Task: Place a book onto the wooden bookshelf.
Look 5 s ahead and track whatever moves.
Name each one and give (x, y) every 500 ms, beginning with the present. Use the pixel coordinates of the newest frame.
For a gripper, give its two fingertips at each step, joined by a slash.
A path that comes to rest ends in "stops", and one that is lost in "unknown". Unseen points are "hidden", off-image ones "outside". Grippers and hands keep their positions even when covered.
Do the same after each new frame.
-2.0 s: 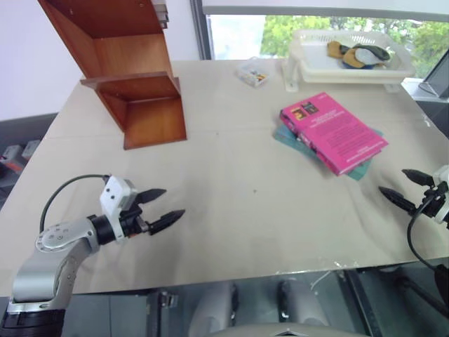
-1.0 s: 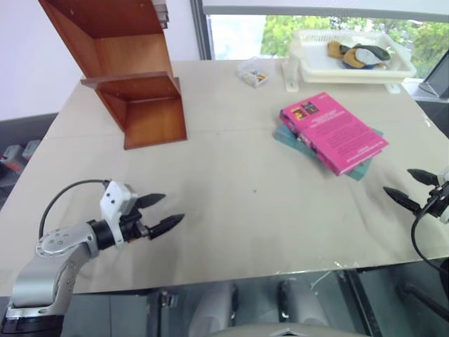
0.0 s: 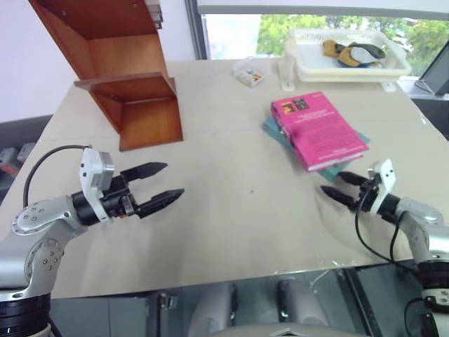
pink book: (318, 130) (295, 133) (286, 135) (286, 135) (284, 136) (285, 135) (273, 134) (251, 135) stops
teal book: (315, 138) (297, 141) (290, 143) (290, 143) (289, 143) (290, 143) (278, 143) (256, 143) (246, 145) (249, 145) (250, 145)
left gripper: (168, 164)/(184, 189) (169, 166)/(187, 190) (170, 166)/(187, 191) (173, 166)/(189, 190) (175, 162)/(191, 187) (177, 164)/(193, 188) (176, 165)/(191, 189) (173, 164)/(189, 189) (177, 154)/(195, 177) (214, 107)/(228, 129) (226, 114)/(240, 133)
right gripper: (321, 186)/(337, 173) (271, 199)/(283, 179) (236, 221)/(244, 192) (304, 236)/(314, 209) (355, 182)/(384, 172) (342, 132)/(372, 128) (316, 136)/(341, 129) (288, 145)/(307, 135) (281, 156)/(300, 141) (312, 194)/(329, 175) (320, 201)/(339, 183)

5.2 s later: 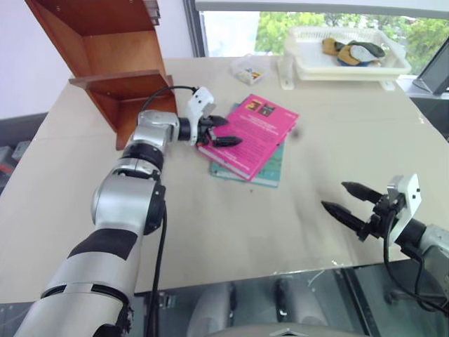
pink book: (248, 136) (242, 141) (242, 148) (242, 151) (247, 153) (248, 154) (251, 157) (264, 141) (278, 89) (267, 37) (225, 17)
left gripper: (229, 121)/(243, 140) (213, 138)/(220, 158) (210, 136)/(218, 154) (214, 125)/(220, 135) (225, 151)/(216, 154) (216, 159)/(210, 166) (215, 166)/(210, 174) (221, 158)/(216, 164) (228, 116)/(223, 113) (211, 59)/(209, 45) (170, 28)/(172, 11)
right gripper: (321, 201)/(341, 183) (319, 195)/(339, 177) (317, 195)/(337, 176) (320, 198)/(337, 175) (326, 202)/(338, 172) (324, 203)/(336, 173) (322, 205)/(334, 175) (324, 205)/(336, 175) (338, 197)/(345, 165) (357, 181)/(359, 150) (380, 163)/(373, 133)

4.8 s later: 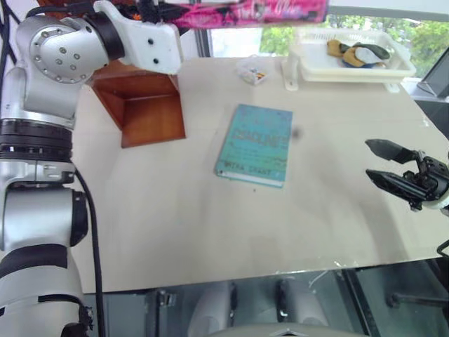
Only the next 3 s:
pink book: (247, 10) (196, 26) (158, 35) (142, 50) (133, 62) (133, 63) (130, 64)
left gripper: (191, 25)/(191, 8) (143, 34)/(145, 16) (107, 46)/(107, 24) (93, 63)/(93, 41) (95, 77)/(75, 39) (81, 88)/(56, 39) (78, 101)/(46, 58)
right gripper: (366, 171)/(365, 141) (394, 155)/(380, 124) (395, 152)/(379, 119) (393, 156)/(378, 124) (393, 161)/(380, 128) (396, 163)/(383, 132) (402, 171)/(390, 140)

